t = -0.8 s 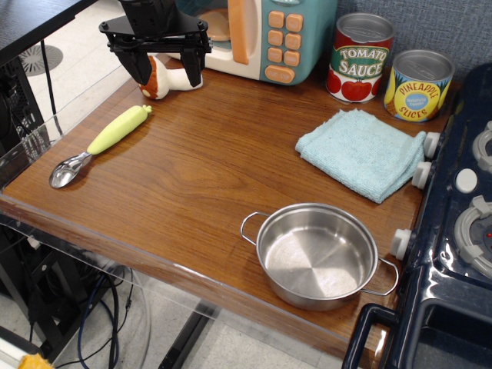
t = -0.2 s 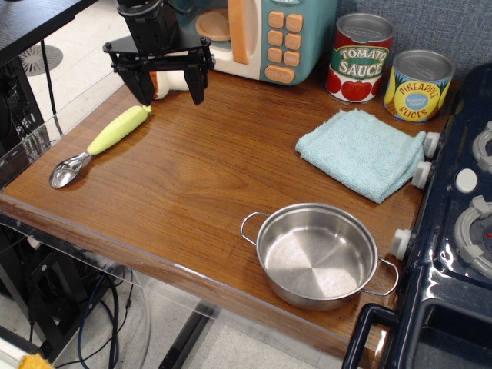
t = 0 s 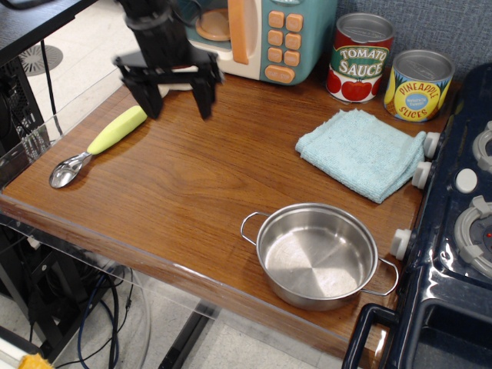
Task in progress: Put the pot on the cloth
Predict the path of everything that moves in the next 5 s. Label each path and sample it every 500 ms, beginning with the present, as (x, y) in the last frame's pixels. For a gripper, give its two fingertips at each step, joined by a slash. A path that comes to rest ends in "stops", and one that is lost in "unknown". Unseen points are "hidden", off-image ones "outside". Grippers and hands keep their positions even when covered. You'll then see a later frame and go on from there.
silver metal pot: (317, 256) (317, 256) (318, 256) (320, 254) (321, 252) (314, 197) (319, 161) (340, 152) (362, 142) stops
black robot gripper: (154, 118)/(206, 118) (204, 147)/(252, 159) (244, 176)/(283, 193) (269, 205)/(291, 218) (280, 222)/(291, 233) (266, 183)/(276, 193) (267, 155)/(277, 164) (289, 144)/(299, 152) (312, 133)/(322, 139) (302, 139)/(331, 149) (294, 108)/(340, 119)

